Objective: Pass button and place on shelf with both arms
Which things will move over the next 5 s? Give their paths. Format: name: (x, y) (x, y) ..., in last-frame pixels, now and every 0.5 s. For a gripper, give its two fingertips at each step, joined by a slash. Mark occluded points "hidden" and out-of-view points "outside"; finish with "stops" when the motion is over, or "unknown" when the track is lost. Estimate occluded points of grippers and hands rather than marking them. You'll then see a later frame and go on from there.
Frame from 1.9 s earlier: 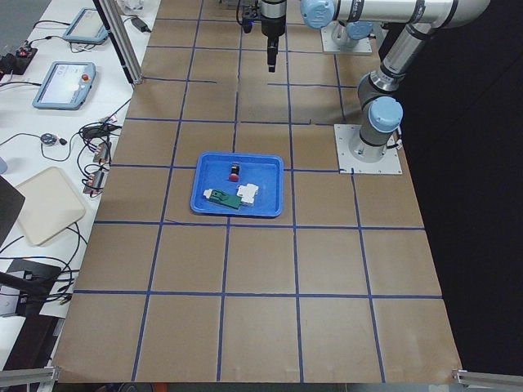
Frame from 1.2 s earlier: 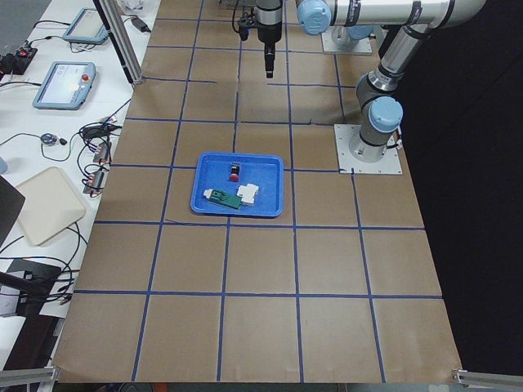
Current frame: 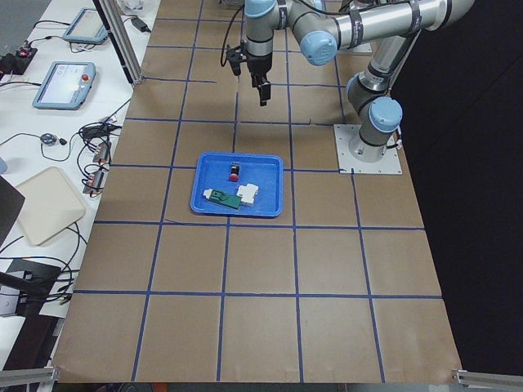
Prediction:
robot's left gripper: (263, 107)/(256, 90) (255, 142)/(240, 126) (244, 160)/(225, 147) (242, 169)/(222, 158) (245, 175)/(224, 167) (249, 180)/(228, 173) (250, 180)/(229, 175) (249, 180)/(229, 176) (243, 177)/(230, 174) (237, 171)/(229, 169) (229, 141)/(221, 138)

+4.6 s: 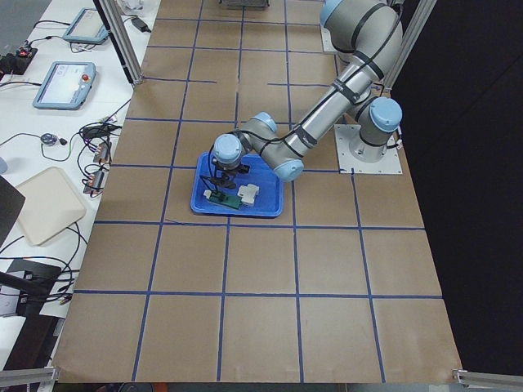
robot's left gripper: (236, 170)/(228, 167) (228, 136)/(221, 133) (230, 93)/(223, 91) (238, 62)/(231, 60) (242, 41)/(235, 39) (247, 24)/(239, 23) (251, 17)/(243, 16) (252, 15)/(244, 14) stops
robot's right gripper: outside outside outside outside outside/(247, 3) outside/(252, 4) outside/(254, 5) stops

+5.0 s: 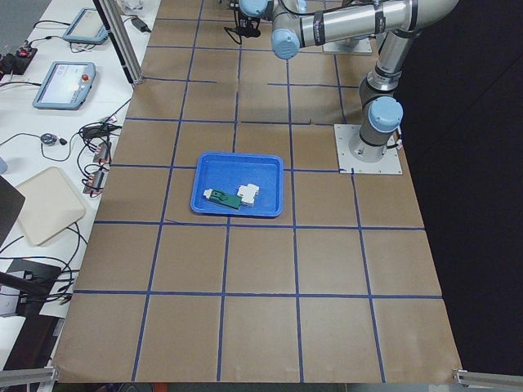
robot's left gripper: (252, 12)/(244, 11) (251, 12)/(243, 11) (251, 12)/(243, 11) (251, 11)/(243, 10) (255, 10)/(238, 9) (249, 17)/(226, 15) (239, 60)/(217, 50) (248, 87)/(234, 71) (250, 84)/(246, 66) (260, 83)/(260, 66) (264, 79)/(266, 62)
robot's right gripper: (253, 2)/(253, 8) (253, 2)/(253, 7) (253, 4)/(253, 7) (253, 4)/(253, 7) (253, 3)/(253, 6) (251, 4)/(251, 6) (249, 4)/(248, 4) outside outside outside outside

